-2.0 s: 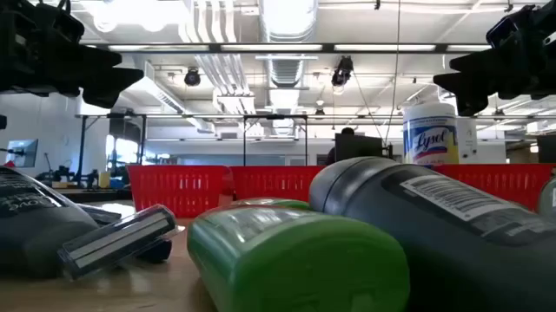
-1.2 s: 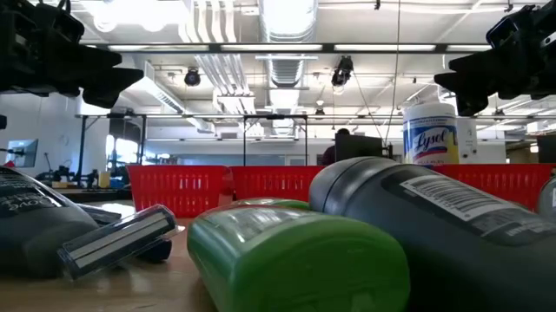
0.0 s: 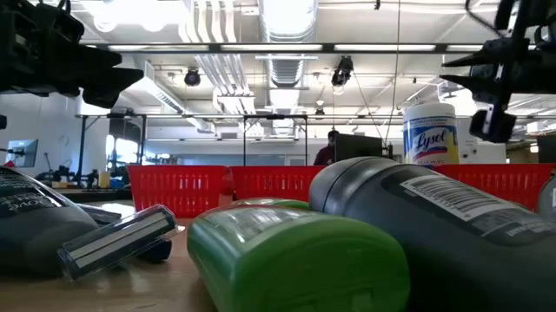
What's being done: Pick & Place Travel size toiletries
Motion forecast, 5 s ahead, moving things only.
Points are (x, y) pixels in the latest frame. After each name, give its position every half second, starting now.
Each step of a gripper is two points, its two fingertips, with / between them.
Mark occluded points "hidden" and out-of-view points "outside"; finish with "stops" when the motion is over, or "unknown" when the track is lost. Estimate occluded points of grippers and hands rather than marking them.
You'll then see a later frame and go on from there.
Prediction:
robot's right gripper: (442, 71)/(441, 78) (434, 65)/(434, 70) (430, 57)/(429, 67) (545, 69)/(554, 87) outside outside outside outside outside outside outside

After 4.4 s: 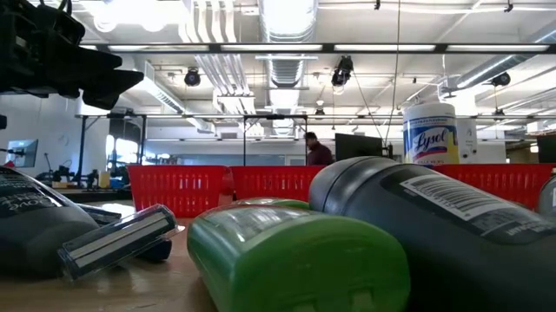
blue disposable razor: hidden hidden hidden hidden hidden hidden (492, 117) (489, 152) hidden hidden hidden
robot's left gripper: (140, 85)/(119, 72) (140, 85)/(119, 72) (140, 85)/(119, 72) (140, 85)/(119, 72) (140, 85)/(119, 72) (140, 85)/(119, 72) (140, 85)/(119, 72) (140, 85)/(119, 72) (140, 85)/(119, 72) (143, 68)/(126, 48) (144, 50)/(131, 14)
robot's right gripper: outside outside outside outside outside outside (489, 124)/(491, 126) (474, 156)/(482, 161) (457, 138)/(478, 154) (434, 100)/(450, 119) (418, 86)/(431, 106)

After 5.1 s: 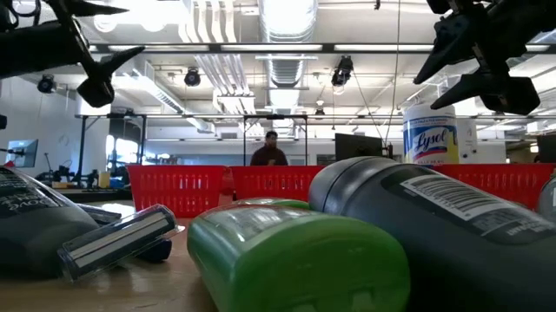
gray deodorant: hidden hidden hidden hidden hidden hidden hidden hidden (117, 71) (184, 120) (182, 194)
robot's left gripper: (145, 55)/(135, 20) (147, 61)/(144, 30) (176, 59)/(174, 22) (96, 110)/(84, 76) outside outside outside outside outside (186, 134)/(208, 115) (181, 171)/(221, 145)
robot's right gripper: (417, 85)/(431, 107) (416, 83)/(431, 108) (415, 84)/(430, 108) (416, 85)/(430, 108) (418, 90)/(433, 114) (420, 94)/(436, 120) (420, 93)/(438, 122) (421, 95)/(437, 121) stops

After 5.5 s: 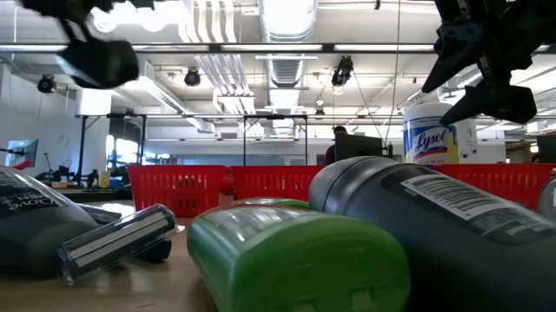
gray Dove deodorant: (22, 222) (22, 222) (35, 222) (42, 215) (57, 152) (157, 111) (176, 177) (176, 196) stops
blue disposable razor: (109, 239) (109, 239) (124, 241) (141, 231) (139, 234) (139, 234) (139, 234) (139, 234) (139, 234) (139, 234) (129, 233)
green deodorant stick: (308, 224) (308, 224) (308, 224) (288, 224) stops
robot's left gripper: (108, 76)/outside (70, 164)/outside (67, 212)/outside (11, 236)/outside (27, 167)/outside (161, 102)/(189, 85) (155, 153)/(194, 137) (161, 99)/(139, 54) (135, 145)/(67, 129) (122, 183)/(55, 181) (102, 218)/(28, 226)
robot's right gripper: (425, 93)/(441, 122) (425, 91)/(444, 124) (433, 92)/(450, 125) (443, 100)/(458, 128) (443, 99)/(460, 131) (441, 100)/(458, 131) (440, 101)/(455, 128) (438, 99)/(455, 131) (440, 100)/(458, 132) (445, 104)/(462, 133) (445, 103)/(465, 136)

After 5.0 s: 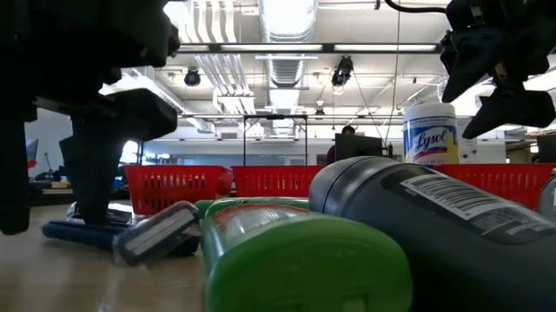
blue disposable razor: (129, 233) (124, 236) (130, 186) (113, 221) (97, 251) (97, 251) (97, 251) (92, 253) stops
blue disposable razor: (129, 227) (126, 228) (126, 227) (123, 228) (120, 228) (120, 228) (120, 228) (122, 227) (152, 164) hidden hidden
green deodorant stick: (302, 262) (302, 262) (302, 262) (275, 263) (252, 264) (252, 264) (252, 264) (244, 264) stops
green deodorant stick: (285, 224) (285, 224) (285, 224) (285, 224) (285, 224) (285, 224) (285, 224) (330, 224) stops
gray deodorant with barcode: (452, 236) (452, 236) (452, 236) (452, 236) (452, 236) (452, 236) (452, 236) (502, 234) (505, 234) (504, 234) (511, 234)
robot's left gripper: (102, 218)/(28, 226) (88, 238)/(47, 246) (76, 191)/(69, 191) (197, 26)/(197, 26) (141, 149)/(141, 135) (124, 191)/(138, 193) (84, 253)/(83, 271) (97, 247)/(96, 248) (172, 128)/(174, 126) outside outside
robot's right gripper: (445, 103)/(465, 136) (447, 107)/(466, 137) (449, 109)/(464, 135) (415, 48)/(422, 89) (423, 66)/(434, 105) (432, 73)/(445, 115) (442, 81)/(453, 119) (444, 85)/(452, 118) (427, 50)/(433, 94) outside/(370, 18) outside/(343, 8)

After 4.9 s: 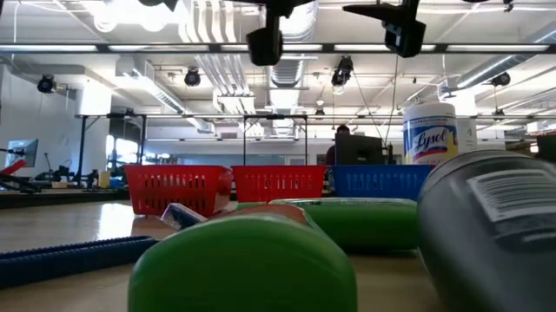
blue disposable razor: (92, 253) (92, 253) (92, 253) (92, 253) (92, 253) (92, 253) (92, 253) (92, 253) (92, 253) (100, 250) (128, 166)
green deodorant stick: (244, 264) (244, 264) (244, 264) (244, 264) (244, 264) (244, 264) (244, 264) (244, 264) (244, 264) (244, 264) (225, 265)
green deodorant stick: (330, 224) (330, 224) (330, 224) (330, 224) (330, 224) (330, 224) (330, 224) (330, 224) (330, 224) (330, 224) (341, 227)
robot's left gripper: outside outside outside (301, 62)/(314, 33) (234, 76)/(246, 59) (202, 95)/(205, 76) (117, 146)/(126, 126) (38, 162)/outside (54, 254)/(39, 275) (38, 301)/(34, 307) (130, 171)/(130, 171)
robot's right gripper: outside/(345, 9) outside/(344, 11) outside (381, 80)/(383, 83) (454, 139)/(462, 143) (447, 140)/(473, 151) (449, 104)/(472, 124) (496, 89)/(507, 119) (490, 89)/(504, 119) (491, 91)/(503, 117) (485, 78)/(495, 106)

